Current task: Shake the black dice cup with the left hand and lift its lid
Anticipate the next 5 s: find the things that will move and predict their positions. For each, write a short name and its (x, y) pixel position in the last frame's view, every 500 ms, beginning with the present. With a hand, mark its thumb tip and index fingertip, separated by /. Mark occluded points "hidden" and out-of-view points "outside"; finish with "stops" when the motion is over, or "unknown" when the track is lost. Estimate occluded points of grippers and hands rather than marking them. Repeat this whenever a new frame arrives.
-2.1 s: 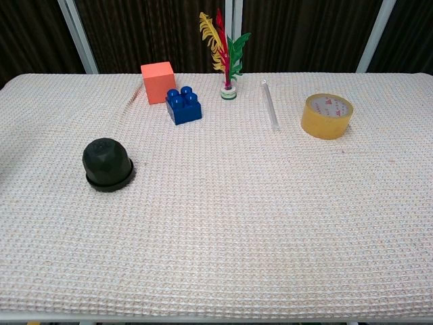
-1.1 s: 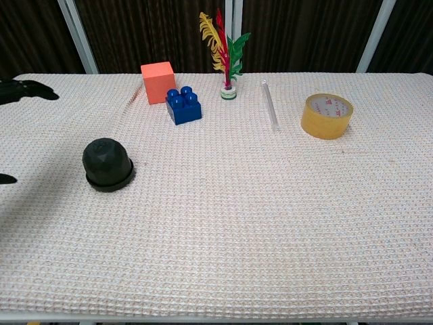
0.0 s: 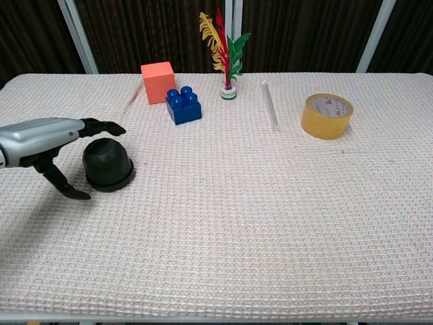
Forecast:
black dice cup lid: (107, 162) (107, 162) (107, 162) (107, 162) (107, 162) (107, 162) (107, 161) (107, 158) (106, 151) (106, 142) (108, 130)
black dice cup base: (110, 173) (110, 173) (110, 173) (110, 173) (110, 173) (110, 173) (110, 173) (111, 169) (110, 162) (110, 153) (112, 142)
left robot hand: (89, 198)/(124, 132) (101, 196)/(134, 133) (101, 197)/(133, 136) (103, 195)/(135, 133) (105, 193)/(137, 132) (105, 194)/(137, 134) (106, 193)/(137, 135) (107, 189)/(135, 139) (105, 182)/(131, 141) (105, 173)/(130, 135) (106, 162)/(132, 125)

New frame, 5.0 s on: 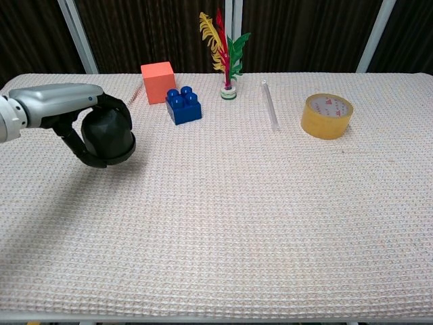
black dice cup lid: (108, 134) (110, 106) (112, 107) (123, 98) (142, 88) (177, 109) (139, 92) (129, 82) (180, 109) (150, 98) (145, 131)
black dice cup base: (111, 146) (114, 121) (116, 122) (126, 113) (144, 102) (179, 124) (141, 107) (132, 97) (182, 124) (152, 113) (148, 144)
left robot hand: (106, 166)/(131, 129) (109, 139)/(134, 103) (110, 141)/(135, 106) (120, 132)/(145, 95) (137, 121)/(164, 82) (168, 144)/(202, 106) (135, 124)/(160, 89) (126, 115)/(150, 78) (170, 146)/(206, 107) (143, 132)/(174, 94) (138, 164)/(169, 126)

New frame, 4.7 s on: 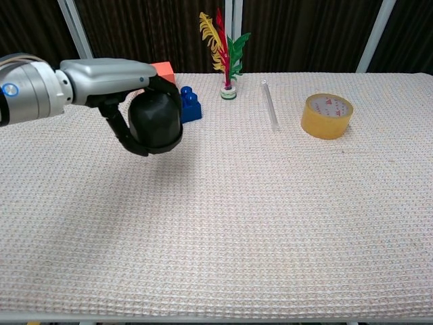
black dice cup lid: (155, 120) (137, 142) (137, 150) (137, 155) (137, 156) (137, 158) (136, 158) (137, 152) (121, 142) (112, 137) (112, 137)
black dice cup base: (158, 134) (139, 153) (140, 161) (140, 166) (139, 168) stops
left robot hand: (147, 154)/(180, 115) (131, 173)/(160, 136) (133, 180)/(160, 144) (134, 184)/(161, 148) (132, 183)/(162, 142) (131, 180)/(163, 134) (131, 178)/(157, 143) (131, 171)/(156, 137) (108, 149)/(137, 114) (93, 131)/(123, 86) (91, 125)/(120, 65)

